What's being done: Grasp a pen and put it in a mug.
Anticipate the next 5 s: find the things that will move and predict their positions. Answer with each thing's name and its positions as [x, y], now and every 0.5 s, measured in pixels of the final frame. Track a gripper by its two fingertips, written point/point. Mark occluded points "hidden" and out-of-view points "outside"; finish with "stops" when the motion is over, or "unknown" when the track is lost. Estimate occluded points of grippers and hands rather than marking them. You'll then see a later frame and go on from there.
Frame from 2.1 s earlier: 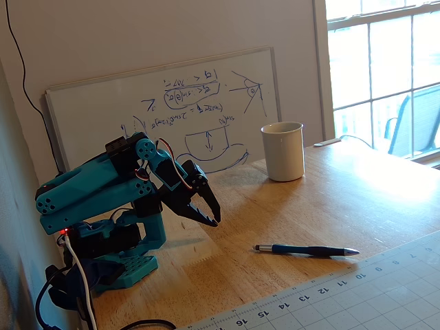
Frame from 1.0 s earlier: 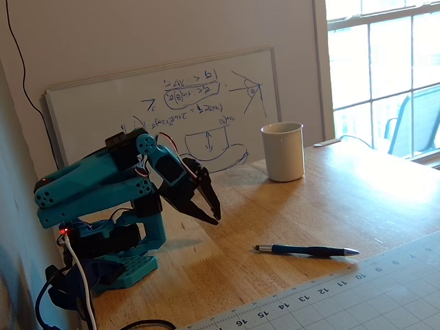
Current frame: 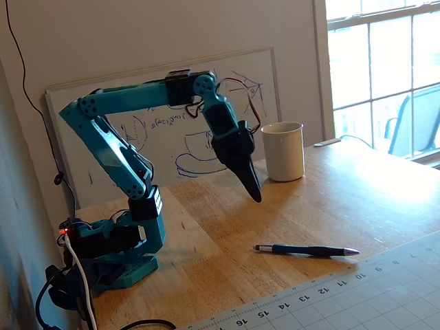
dark blue pen: [307, 251] [307, 251] [307, 251] [307, 251] [307, 251] [311, 233] [315, 216] [317, 168] [309, 103] [275, 63] [278, 84]
gripper: [261, 201]/[261, 201] [298, 209]/[297, 206] [292, 247]/[291, 234] [292, 257]/[291, 243] [292, 258]/[291, 246] [293, 258]/[293, 255] [300, 238]/[300, 235] [313, 176]/[311, 175] [308, 104]/[306, 104] [275, 73]/[272, 73] [283, 89]/[280, 89]

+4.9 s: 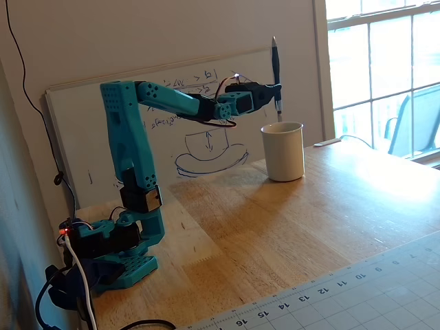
dark blue pen: [277, 80] [282, 100] [278, 109] [283, 129] [286, 141] stops
gripper: [280, 86]/[277, 86] [289, 107]/[286, 107] [279, 113]/[276, 113] [277, 127]/[271, 127] [276, 116]/[262, 116] [276, 124]/[255, 136] [254, 150]/[233, 169] [245, 134]/[234, 122] [245, 161]/[250, 128] [243, 204]/[259, 176] [226, 230]/[236, 219]

